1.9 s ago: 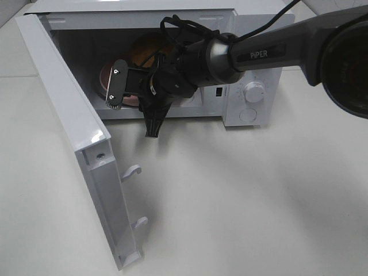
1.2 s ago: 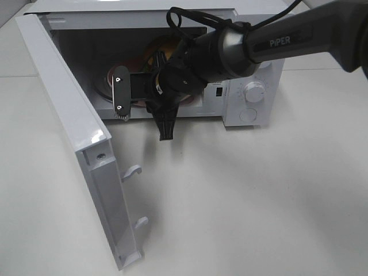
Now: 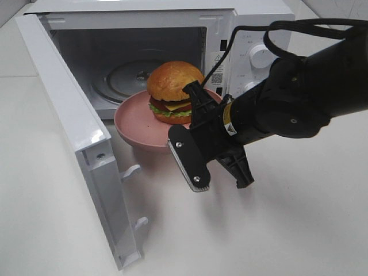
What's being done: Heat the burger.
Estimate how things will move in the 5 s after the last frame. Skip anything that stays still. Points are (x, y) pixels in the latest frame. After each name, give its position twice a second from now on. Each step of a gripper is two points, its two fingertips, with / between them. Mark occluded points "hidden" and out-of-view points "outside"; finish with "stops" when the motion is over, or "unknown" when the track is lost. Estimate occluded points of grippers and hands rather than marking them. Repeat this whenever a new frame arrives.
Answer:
pink plate: (170, 119) (193, 135) (229, 152) (284, 167) (332, 161) (353, 155) (359, 159) (365, 167) stops
burger: (175, 93) (196, 104) (232, 120) (295, 141) (349, 143) hidden hidden hidden (367, 159) stops
right gripper: (193, 127)/(193, 141) (220, 144)/(220, 158) (262, 164)/(262, 179) (312, 178)/(312, 193) (347, 173)/(345, 188) (350, 165)/(347, 179) (339, 163)/(335, 177) (329, 170)/(319, 179) (320, 183)/(295, 174) (329, 157)/(312, 123) outside

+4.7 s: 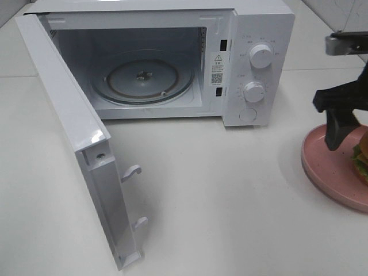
white microwave door: (78, 133) (78, 133) (78, 133) (78, 133) (78, 133) (108, 108) (134, 79) (134, 73) stops
left gripper: outside outside outside outside outside (81, 111)/(75, 96) (150, 89)/(144, 81) (194, 83)/(191, 80) (230, 85)/(228, 82) (193, 118)/(212, 103) (116, 127)/(149, 100)

